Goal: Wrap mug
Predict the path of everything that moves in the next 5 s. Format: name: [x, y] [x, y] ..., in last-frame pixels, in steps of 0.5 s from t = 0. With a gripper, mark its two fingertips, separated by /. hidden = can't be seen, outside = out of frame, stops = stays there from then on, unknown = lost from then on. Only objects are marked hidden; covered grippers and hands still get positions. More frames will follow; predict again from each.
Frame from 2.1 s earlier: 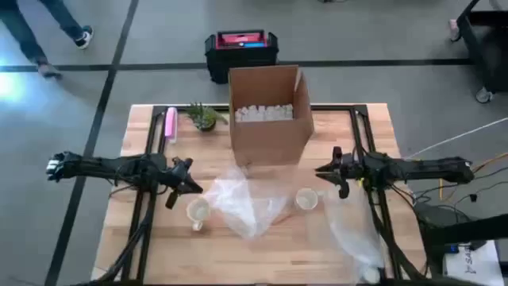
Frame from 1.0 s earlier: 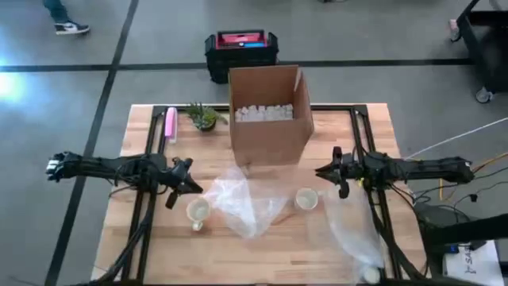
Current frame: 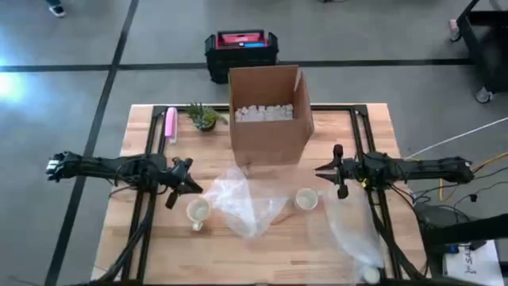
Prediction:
white mug: [306, 200] [306, 200] [306, 200] [306, 200] [306, 200] [306, 200] [306, 200] [308, 196] [314, 175] [321, 154] [321, 154]
left gripper: [202, 191]/[202, 189] [202, 191]/[202, 189] [202, 191]/[202, 189] [202, 191]/[202, 189] [202, 191]/[202, 189] [204, 185]/[204, 183] [208, 175]/[208, 172] [214, 171]/[214, 168] [223, 166]/[223, 164] [231, 162]/[231, 160] [239, 170]/[239, 168]
right gripper: [315, 169]/[316, 176] [315, 169]/[316, 176] [317, 167]/[318, 173] [319, 166]/[320, 171] [316, 166]/[317, 173] [308, 175]/[310, 185] [307, 185]/[309, 193] [309, 188]/[311, 192] [314, 166]/[316, 170] [320, 144]/[321, 148] [320, 142]/[322, 149]

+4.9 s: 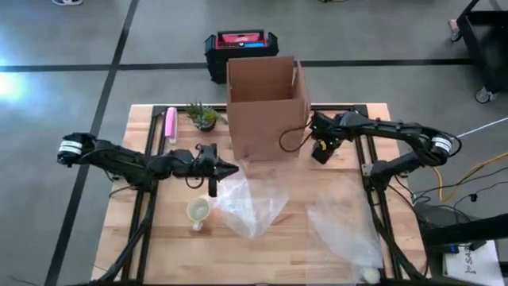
clear bubble wrap sheet: [344, 230] [344, 230] [344, 230] [343, 227] [341, 224] [339, 220] [338, 219] [338, 217] [337, 216] [334, 216] [318, 215]
left gripper: [239, 170]/[239, 168] [239, 171]/[239, 168] [239, 171]/[239, 168] [239, 171]/[239, 168] [239, 170]/[239, 168] [239, 170]/[239, 168] [239, 170]/[239, 168] [239, 170]/[239, 168] [239, 170]/[239, 168] [240, 170]/[240, 168] [248, 175]/[249, 172]
right gripper: [317, 144]/[319, 149] [331, 134]/[334, 145] [337, 180]/[338, 195] [334, 194]/[334, 206] [330, 209]/[330, 217] [326, 224]/[326, 229] [326, 220]/[327, 229] [325, 218]/[326, 231] [322, 227]/[324, 237] [324, 223]/[324, 226] [316, 199]/[315, 202]

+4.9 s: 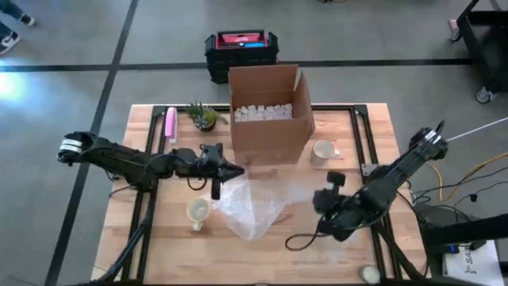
clear bubble wrap sheet: [320, 215] [309, 214] [300, 213] [300, 214] [301, 211] [304, 210] [305, 211] [298, 205] [299, 204] [307, 206] [308, 206]
whitish bubble wrap sheet: [247, 204] [245, 204] [242, 204] [236, 204] [238, 204] [227, 203] [231, 204] [227, 204] stops
left gripper: [245, 172]/[245, 169] [264, 190]/[265, 182] [276, 205]/[277, 194] [264, 203]/[265, 197] [279, 207]/[281, 191] [254, 198]/[255, 194] [282, 205]/[285, 188] [261, 201]/[262, 197] [253, 199]/[253, 193] [270, 200]/[270, 183] [259, 197]/[259, 190]
right gripper: [316, 201]/[315, 204] [315, 192]/[313, 194] [314, 185]/[312, 187] [315, 186]/[314, 189] [315, 184]/[314, 186] [321, 191]/[319, 193] [320, 189]/[318, 191] [318, 186]/[317, 188] [331, 204]/[328, 209] [336, 215]/[332, 226] [328, 206]/[323, 220]

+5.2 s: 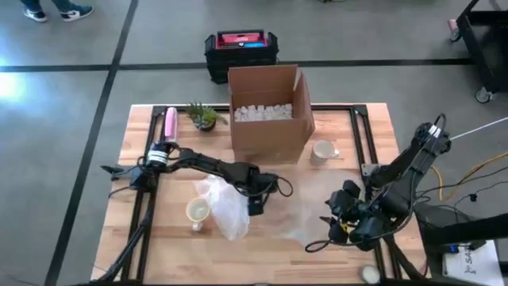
clear bubble wrap sheet: [309, 207] [308, 206] [308, 206] [307, 208] [310, 219] [313, 228] stops
whitish bubble wrap sheet: [224, 204] [224, 204] [224, 204] [224, 203] [224, 203] [224, 203] [225, 203] [223, 203] [217, 202] [213, 201] [212, 199]
left gripper: [254, 196]/[255, 192] [259, 192]/[260, 188] [265, 187]/[265, 184] [266, 183]/[266, 180] [264, 183]/[264, 180] [264, 186]/[264, 179] [264, 194]/[263, 178] [256, 198]/[253, 189] [239, 197]/[237, 193] [231, 191]/[228, 187] [250, 195]/[247, 181]
right gripper: [325, 203]/[319, 218] [319, 199]/[315, 210] [314, 195]/[311, 202] [318, 203]/[316, 207] [333, 232]/[332, 236] [333, 238]/[332, 244] [323, 220]/[320, 231] [319, 219]/[317, 228] [323, 217]/[321, 228] [321, 207]/[318, 220] [319, 208]/[317, 222]

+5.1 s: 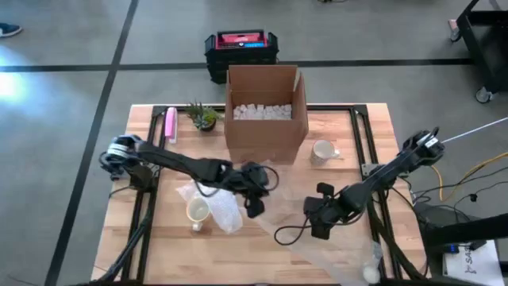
left gripper: [255, 196]/[252, 180] [251, 215]/[250, 203] [252, 202]/[248, 187] [242, 202]/[239, 197] [239, 202]/[237, 198] [238, 202]/[236, 198] [239, 202]/[237, 199] stops
right gripper: [319, 209]/[317, 222] [319, 207]/[315, 220] [319, 219]/[317, 231] [324, 221]/[322, 232] [328, 181]/[324, 192] [329, 152]/[324, 162] [324, 154]/[321, 160] [329, 161]/[328, 166] [318, 180]/[318, 185] [302, 203]/[304, 208] [304, 215]/[307, 224]

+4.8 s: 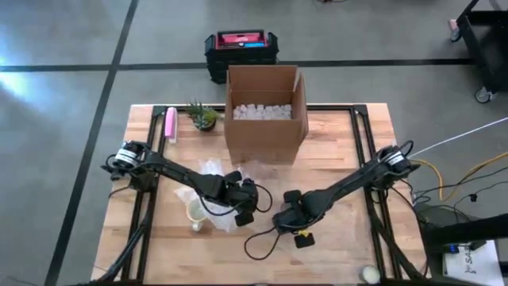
clear bubble wrap sheet: [305, 221] [305, 221] [305, 221] [298, 217] [291, 214] [283, 211] [276, 210] stops
left gripper: [241, 204]/[240, 201] [241, 204]/[240, 201] [243, 206]/[241, 203] [244, 206]/[243, 202] [246, 206]/[244, 202] [251, 206]/[248, 198] [266, 210]/[263, 196] [281, 213]/[280, 204] [283, 212]/[283, 208] stops
right gripper: [293, 216]/[295, 222] [321, 214]/[324, 227] [356, 245]/[352, 257] [338, 234]/[335, 243] [320, 224]/[319, 229] [302, 213]/[301, 216] [290, 207]/[289, 210] [289, 209]/[288, 212] [289, 209]/[289, 213] [290, 210]/[291, 214] [292, 210]/[292, 215]

